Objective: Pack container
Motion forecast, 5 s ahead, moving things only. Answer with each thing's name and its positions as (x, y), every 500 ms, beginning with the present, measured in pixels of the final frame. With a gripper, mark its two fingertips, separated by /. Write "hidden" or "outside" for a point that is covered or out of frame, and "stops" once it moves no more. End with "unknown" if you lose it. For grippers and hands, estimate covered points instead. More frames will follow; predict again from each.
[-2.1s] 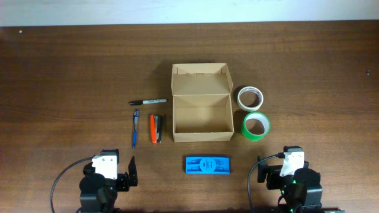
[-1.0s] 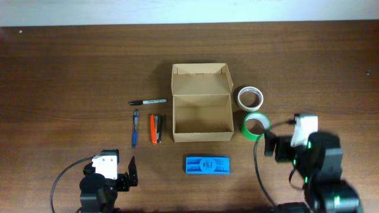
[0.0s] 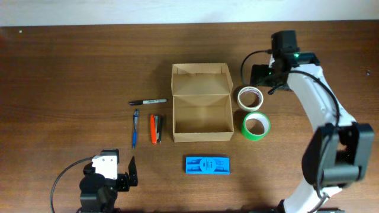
white masking tape roll: (250, 99) (250, 99) (250, 99) (251, 96) (248, 85) (211, 96) (210, 109) (207, 119) (203, 126) stops
robot's right gripper: (255, 81)/(282, 84) (259, 89)/(282, 98) (251, 96)/(270, 103) (260, 101)/(260, 101) (268, 78)/(268, 78) (213, 84)/(213, 84) (214, 101)/(214, 100) (209, 109)/(210, 109) (207, 117)/(208, 109) (204, 104)/(213, 86) (260, 99)/(294, 102)

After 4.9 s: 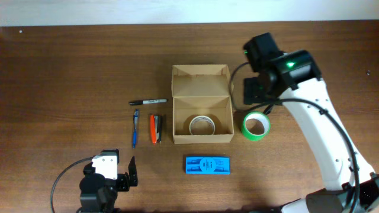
green tape roll: (256, 126) (256, 126) (256, 126) (248, 113) (240, 99) (216, 108) (215, 115) stops
robot's right gripper: (253, 96)/(287, 97) (254, 125)/(283, 131) (256, 127)/(278, 136) (266, 132)/(266, 132) (270, 89)/(270, 89) (222, 97)/(222, 97) (220, 103)/(220, 103) (216, 114)/(224, 94) (216, 116)/(225, 95) (237, 150)/(250, 123) (221, 167)/(228, 142)

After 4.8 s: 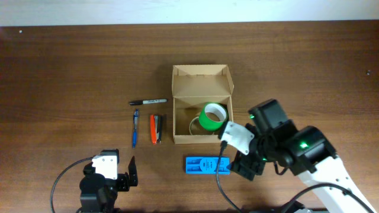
blue whiteboard eraser: (207, 165) (207, 165) (207, 165) (207, 165) (207, 165) (204, 170) (191, 170) hidden hidden (197, 111) (196, 112)
robot's right gripper: (229, 168)/(238, 141) (214, 172)/(219, 150) (212, 175)/(215, 150) (208, 172)/(211, 148) (210, 177)/(213, 156) (207, 177)/(208, 163) (196, 184)/(197, 171) (178, 147)/(182, 134) (199, 108)/(208, 98) (195, 107)/(205, 98) (194, 114)/(204, 105)

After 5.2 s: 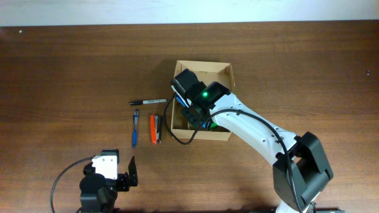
robot's left gripper: (103, 159)/(133, 158) (103, 159)/(133, 158) (103, 159)/(133, 158) (103, 159)/(133, 158) (103, 159)/(133, 158) (103, 159)/(133, 158) (103, 159)/(133, 158) (103, 159)/(133, 158) (103, 159)/(133, 158) (103, 161)/(133, 160) (107, 129)/(138, 132)
robot's right gripper: (193, 115)/(203, 106) (190, 120)/(201, 109) (195, 123)/(203, 114) (202, 123)/(210, 114) (200, 125)/(214, 111) (181, 112)/(197, 93) (213, 121)/(240, 91) (246, 161)/(276, 137) (254, 170)/(284, 147) stops

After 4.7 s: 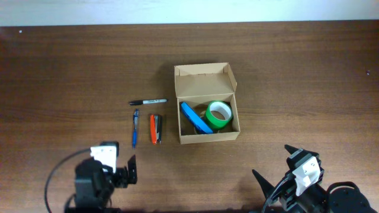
orange and black stapler: (156, 129) (156, 129) (156, 129) (156, 129) (156, 129) (156, 129) (156, 127) (155, 108) (190, 103) (207, 110) (207, 115)
robot's left gripper: (103, 158)/(134, 158) (115, 118)/(144, 120) (132, 120)/(159, 121) (136, 129)/(164, 127) (142, 127)/(169, 125) (149, 129)/(161, 128) (154, 125)/(158, 125) (150, 105)/(154, 104) (191, 94)/(195, 93) (206, 110)/(209, 107) (203, 117)/(205, 113)

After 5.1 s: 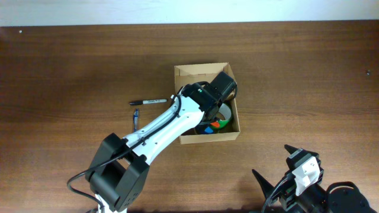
blue whiteboard eraser: (197, 118) (192, 120) (190, 121) stops
orange and black stapler: (207, 115) (203, 118) (200, 121) stops
blue ballpoint pen: (135, 128) (135, 128) (135, 128) (135, 128) (135, 128) (135, 128) (135, 128) (135, 128) (137, 128) (145, 110) (182, 95)
robot's left gripper: (203, 117)/(206, 113) (201, 118)/(206, 111) (195, 121)/(202, 110) (188, 120)/(205, 96) (137, 108)/(169, 97) (117, 125)/(148, 122) (125, 130)/(149, 130) (132, 134)/(147, 134) (139, 133)/(139, 133) (146, 113)/(146, 112) (188, 90)/(188, 90)

